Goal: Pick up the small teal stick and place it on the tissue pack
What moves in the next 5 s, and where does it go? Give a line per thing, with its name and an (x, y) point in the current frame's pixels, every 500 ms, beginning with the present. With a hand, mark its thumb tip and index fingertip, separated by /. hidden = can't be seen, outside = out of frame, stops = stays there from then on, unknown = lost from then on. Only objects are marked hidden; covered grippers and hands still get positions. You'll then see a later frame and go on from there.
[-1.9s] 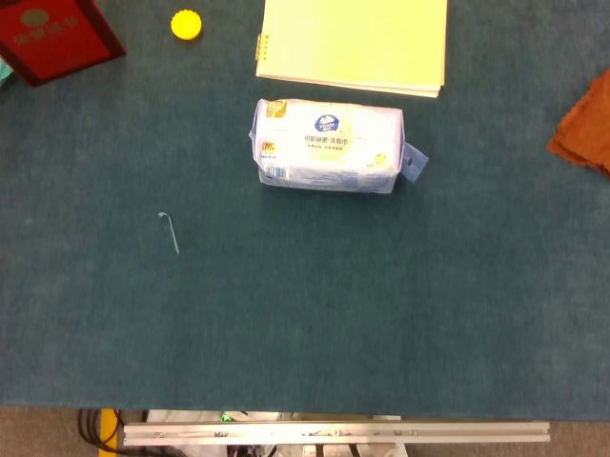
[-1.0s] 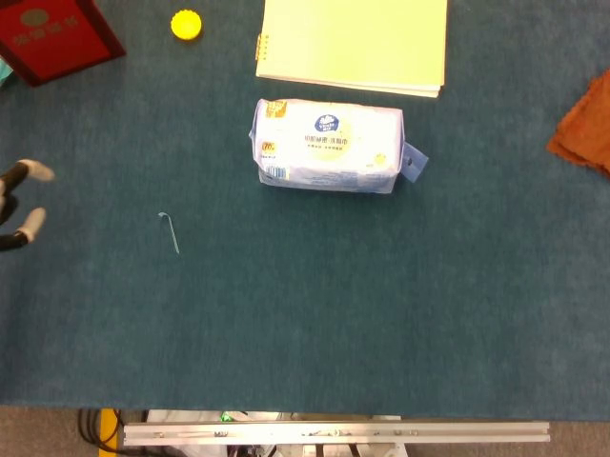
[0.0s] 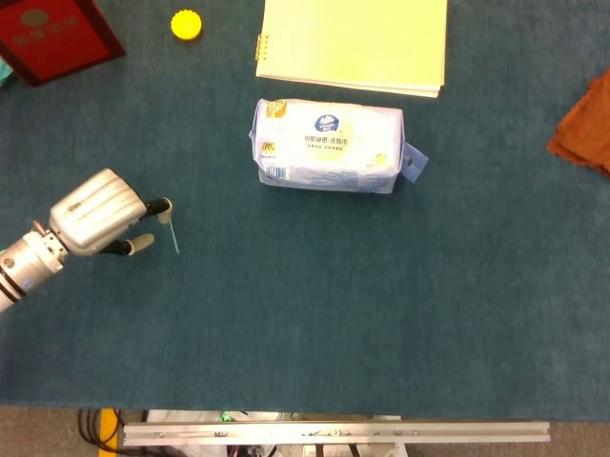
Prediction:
silver five-fingered robot hand: (152, 237)/(164, 222) (162, 244)/(174, 230) (164, 247)/(175, 234) (165, 247)/(175, 236) (169, 249)/(181, 237) (174, 249)/(177, 242) (181, 247)/(180, 243) (181, 244)/(179, 241) (179, 220)/(177, 217) (203, 202)/(202, 198) (235, 182)/(234, 178)

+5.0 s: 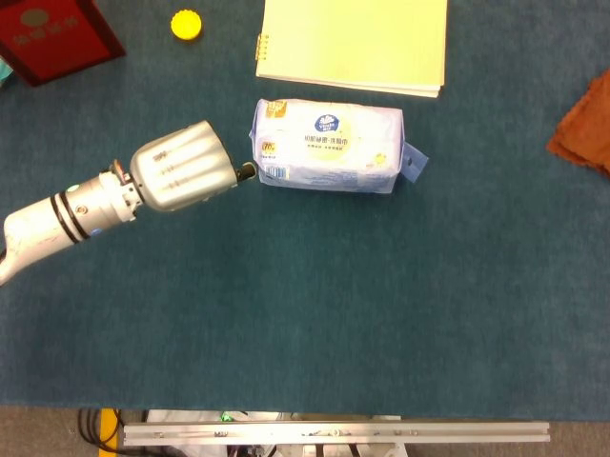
small teal stick: hidden hidden hidden hidden (296, 151) (296, 151) (291, 143) (280, 138) (279, 137) (287, 141) (294, 145)
silver five-fingered robot hand: (235, 182)/(234, 178) (264, 162)/(264, 157) (292, 161)/(292, 156) (306, 161)/(307, 156) (296, 153)/(301, 149) (285, 149)/(293, 143) (275, 143)/(283, 135) (269, 139)/(276, 132) (270, 137)/(277, 131) (276, 141)/(284, 135) (280, 143)/(288, 136)

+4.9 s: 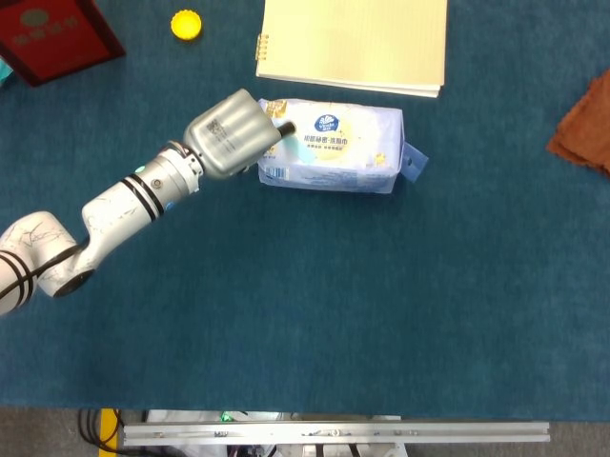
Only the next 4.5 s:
silver five-fingered robot hand: (280, 144)/(289, 137) (277, 142)/(286, 133) (267, 137)/(275, 129) (269, 144)/(278, 135) (271, 144)/(279, 135) (280, 149)/(290, 139) (200, 135)/(219, 106) (105, 138)/(120, 91) (33, 156)/(35, 100) outside

